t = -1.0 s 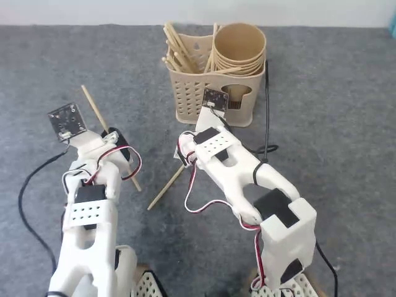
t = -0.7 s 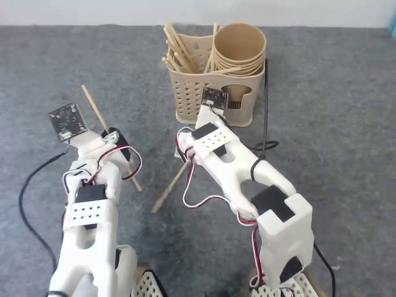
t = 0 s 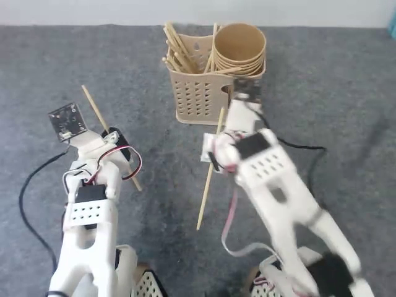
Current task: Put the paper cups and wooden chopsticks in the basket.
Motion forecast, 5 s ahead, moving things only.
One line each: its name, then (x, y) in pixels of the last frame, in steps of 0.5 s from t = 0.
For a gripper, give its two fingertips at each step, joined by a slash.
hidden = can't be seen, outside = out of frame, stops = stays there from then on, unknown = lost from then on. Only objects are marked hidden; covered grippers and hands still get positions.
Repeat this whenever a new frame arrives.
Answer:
wooden chopstick: (210, 169) (229, 104) (222, 27) (206, 34) (207, 59) (207, 79) stops
wooden chopstick: (111, 138) (111, 138) (111, 138) (111, 138) (110, 134) (109, 128) (108, 119) (93, 49) hidden hidden hidden
left gripper: (105, 132)/(111, 129) (105, 132)/(111, 129) (105, 132)/(111, 129) (105, 132)/(111, 129) (104, 128)/(110, 125) (103, 123)/(109, 119) (101, 114)/(107, 110) (79, 40)/(87, 33) (131, 4)/(138, 3) (167, 0)/(174, 0) (162, 3)/(184, 4)
right gripper: (211, 156)/(216, 157) (228, 94)/(235, 94) (218, 24)/(228, 23) (200, 21)/(207, 19) (227, 65)/(233, 64) (248, 109)/(253, 108) (247, 147)/(252, 147) (249, 154)/(254, 154) stops

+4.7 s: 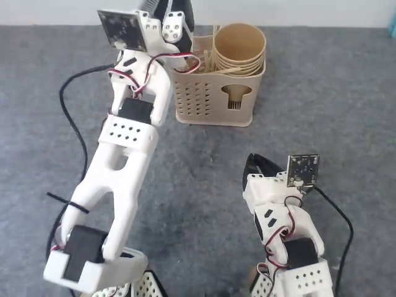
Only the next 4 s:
left gripper: (171, 0)/(178, 0) (156, 5)/(188, 6) (116, 57)/(137, 57) (99, 117)/(105, 116) (116, 155)/(119, 155) (118, 183)/(123, 181) (120, 189)/(125, 188) stops
right gripper: (251, 153)/(255, 154) (252, 154)/(257, 154) (260, 170)/(264, 169) (268, 189)/(272, 187) (270, 196)/(275, 194) (270, 199)/(275, 197) (270, 205)/(275, 203) stops

